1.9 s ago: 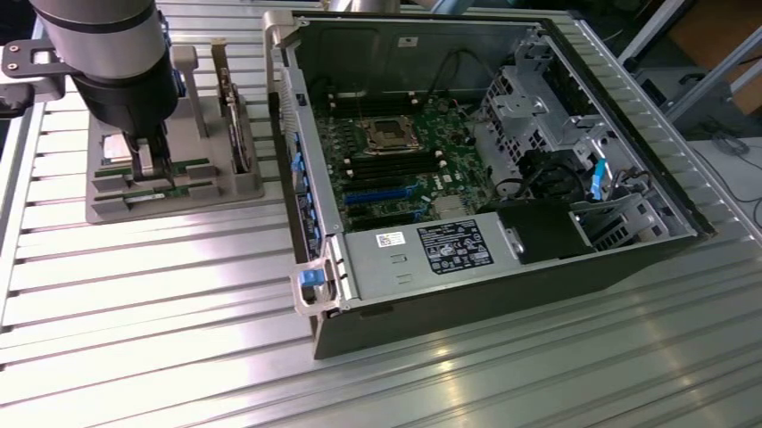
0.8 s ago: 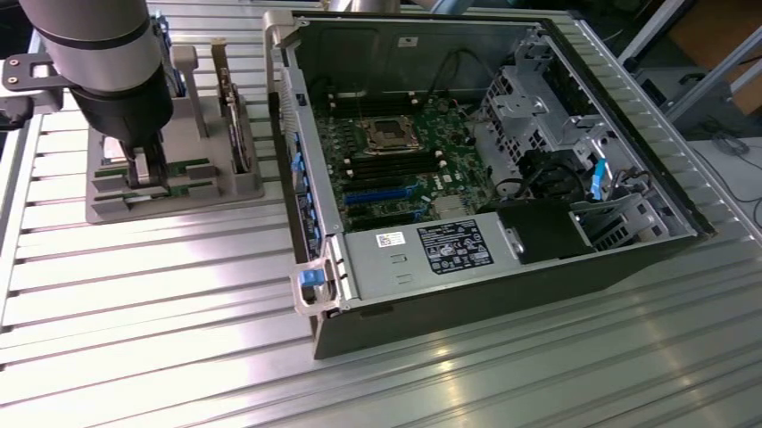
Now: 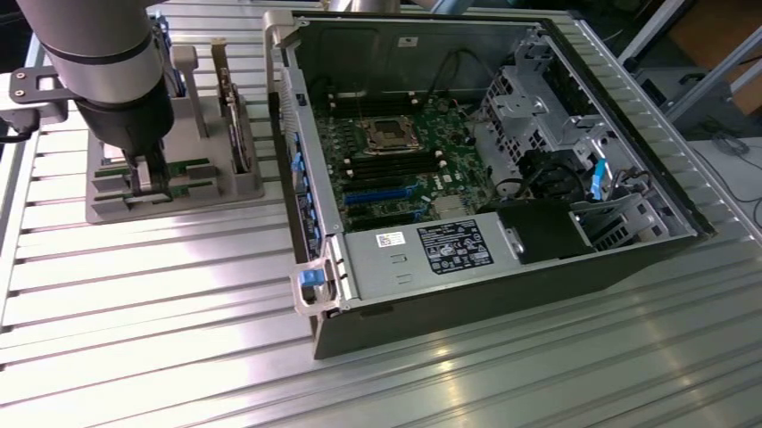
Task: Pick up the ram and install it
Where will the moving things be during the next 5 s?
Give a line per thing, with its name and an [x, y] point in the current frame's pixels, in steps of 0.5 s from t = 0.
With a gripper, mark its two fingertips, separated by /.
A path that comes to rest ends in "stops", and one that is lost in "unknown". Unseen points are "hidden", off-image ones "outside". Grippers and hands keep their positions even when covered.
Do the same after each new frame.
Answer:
green RAM stick: [155, 193] [155, 193] [155, 193] [155, 193] [155, 193] [155, 193] [155, 193] [154, 190] [153, 187] [151, 184] [149, 177]
gripper: [146, 262]/[148, 279] [146, 263]/[148, 281] [145, 261]/[147, 278] [144, 261]/[147, 278] [145, 263]/[147, 276] [146, 269]/[146, 270] [146, 269]/[146, 270] [145, 266]/[145, 268] [143, 263]/[144, 264] [142, 258]/[142, 260] [139, 252]/[140, 254]

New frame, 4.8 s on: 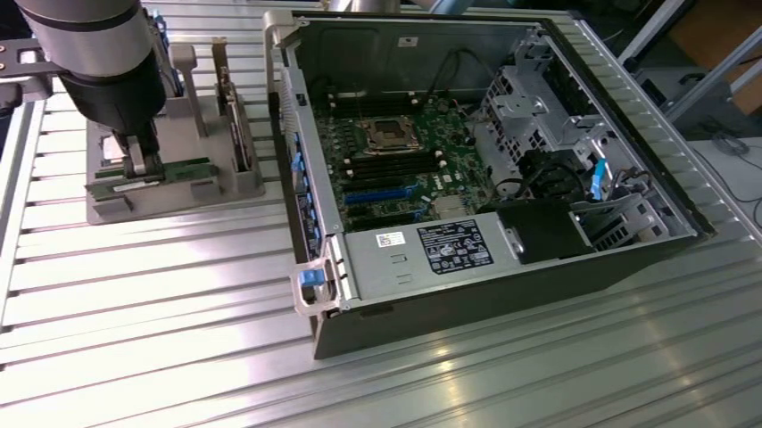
green RAM stick: [150, 180] [147, 174] [143, 169] [139, 164] [136, 157] [132, 150] [128, 143] [124, 137] [119, 130] [113, 118] [109, 110]
gripper: [140, 255]/[141, 256] [138, 249]/[138, 250] [136, 244]/[136, 246] [134, 237]/[134, 239] [131, 231]/[131, 232] [129, 225]/[129, 226] [126, 218]/[126, 220] [124, 213]/[124, 214] [121, 205]/[121, 207] [117, 195]/[117, 197] [114, 187]/[114, 189]

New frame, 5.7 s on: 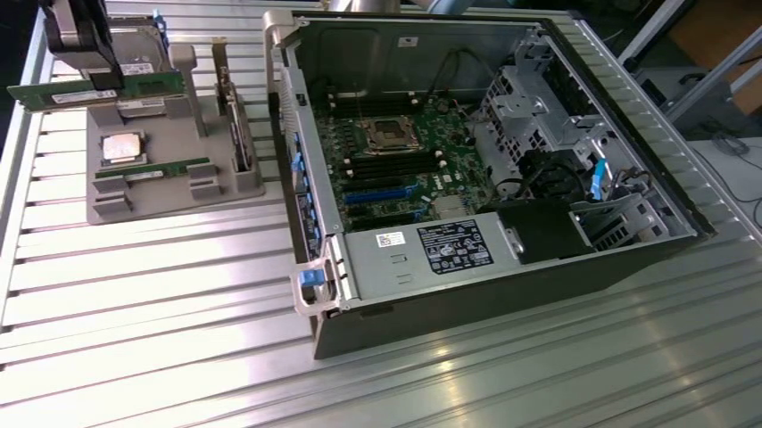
green RAM stick: [99, 90] [95, 85] [96, 83] [107, 83] [121, 83] [137, 82] [152, 82] [167, 81] [182, 81] [197, 81] [212, 80]
gripper: [109, 173]/[109, 174] [107, 167]/[107, 169] [107, 167]/[107, 169] [118, 167]/[118, 169] [134, 166]/[134, 167] [147, 165]/[147, 166] [159, 164]/[159, 166] [173, 163]/[173, 165] [187, 162]/[188, 164] [203, 161]/[203, 163] [212, 160]/[213, 162]

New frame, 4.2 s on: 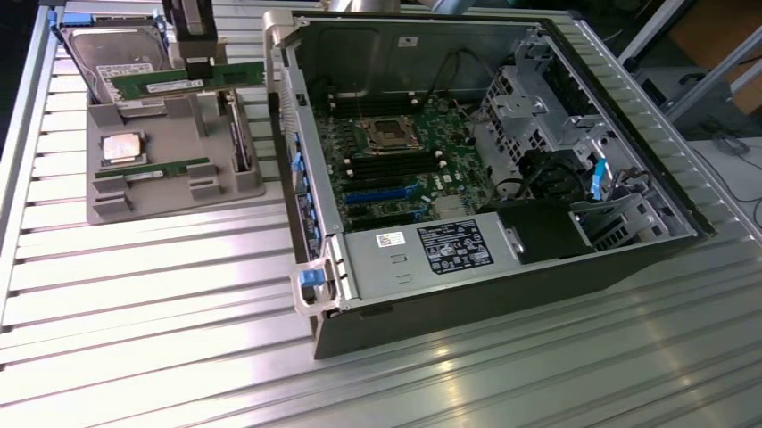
green RAM stick: [188, 81] [203, 81] [219, 80] [234, 80] [249, 79] [264, 78] [279, 78] [298, 78] [319, 78] [338, 77] [348, 77]
gripper: [192, 162]/[193, 163] [207, 161]/[207, 162] [218, 160]/[218, 162] [233, 159]/[233, 161] [244, 158]/[244, 160] [260, 157]/[260, 159] [272, 156]/[273, 158] [291, 155]/[292, 157] [308, 154]/[309, 156] [328, 153]/[329, 154] [332, 153]/[333, 155]

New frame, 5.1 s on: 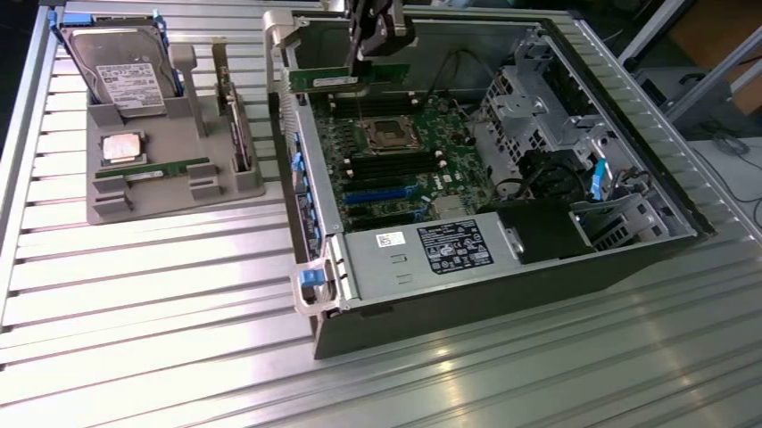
green RAM stick: [350, 77] [370, 78] [389, 78] [409, 78] [428, 78] [447, 78] [465, 78] [471, 78] [472, 79] [469, 81] [466, 84]
gripper: [334, 153]/[335, 155] [352, 153]/[352, 154] [373, 152]/[374, 153] [388, 152]/[388, 153] [404, 152]/[405, 153] [426, 151]/[427, 152] [442, 150]/[443, 151] [446, 150]/[447, 151] [446, 150]/[447, 151] [444, 155]/[445, 156] [440, 155]/[441, 156]

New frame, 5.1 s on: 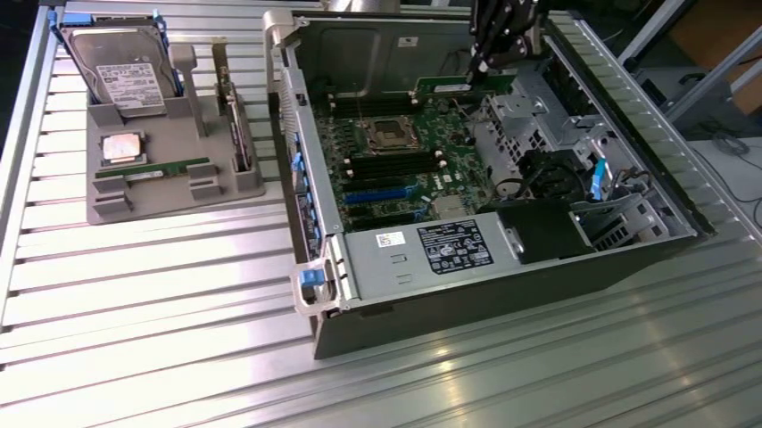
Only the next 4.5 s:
green RAM stick: [466, 84] [458, 91] [450, 98] [443, 105] [436, 111] [431, 117] [426, 122] [421, 127] [416, 132] [413, 138]
gripper: [439, 156]/[440, 157] [431, 167]/[432, 169] [423, 173]/[424, 174] [417, 177]/[418, 178] [413, 180]/[414, 182] [406, 187]/[407, 188] [404, 192]/[405, 193] [402, 196]/[402, 197] [399, 200]/[400, 202] [396, 206]/[397, 208]

